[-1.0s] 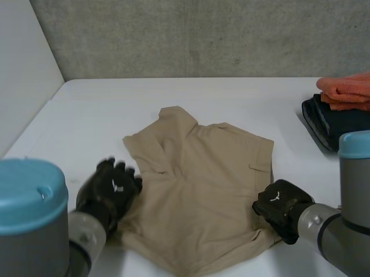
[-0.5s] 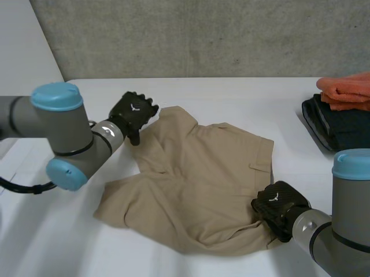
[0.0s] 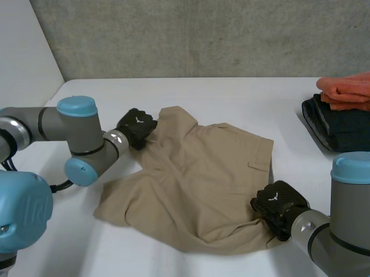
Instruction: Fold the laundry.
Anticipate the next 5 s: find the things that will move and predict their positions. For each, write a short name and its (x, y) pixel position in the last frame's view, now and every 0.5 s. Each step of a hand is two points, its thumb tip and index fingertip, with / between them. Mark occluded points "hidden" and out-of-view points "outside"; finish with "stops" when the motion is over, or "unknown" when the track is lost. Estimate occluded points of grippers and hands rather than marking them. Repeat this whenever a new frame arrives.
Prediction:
khaki shorts: (191, 186) (191, 185) (192, 185) (192, 186) (191, 192) (190, 197) (186, 195) (198, 201) (195, 184) (190, 165) (199, 166)
left robot hand: (140, 147)/(155, 125) (138, 166)/(154, 141) (135, 185)/(154, 157) (132, 201)/(152, 170) (125, 206)/(145, 171) (117, 211)/(138, 172) (114, 220)/(135, 180) (109, 247)/(135, 203) (124, 192)/(145, 156) (140, 136)/(154, 102) (136, 158)/(151, 101)
right robot hand: (280, 237)/(254, 204) (280, 236)/(254, 202) (279, 235)/(255, 200) (280, 232)/(256, 196) (285, 222)/(259, 182) (289, 212)/(262, 167) (278, 233)/(256, 199) (293, 231)/(266, 197) (274, 184)/(254, 151) (254, 150)/(241, 118) (283, 195)/(264, 155)

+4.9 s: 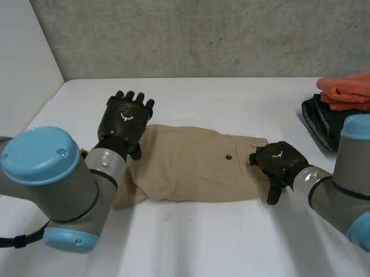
khaki shorts: (190, 165) (237, 170) (216, 175) (205, 178) (205, 180) (203, 181) (201, 180) (199, 176) (197, 161) (214, 126) (286, 56)
left robot hand: (136, 158)/(151, 102) (135, 159)/(150, 101) (137, 139)/(149, 78) (153, 152)/(164, 95) (173, 192)/(187, 144) (177, 171)/(199, 119) (187, 165)/(228, 100) (187, 164)/(228, 98) (186, 161)/(228, 95) (182, 154)/(223, 87) (177, 147)/(218, 78)
right robot hand: (271, 203)/(252, 160) (330, 167)/(311, 137) (253, 164)/(230, 118) (221, 166)/(199, 116) (240, 179)/(222, 136) (243, 169)/(224, 121) (229, 214)/(205, 162) (216, 201)/(194, 156) (213, 180)/(191, 143) (226, 135)/(209, 104) (286, 51)/(269, 14)

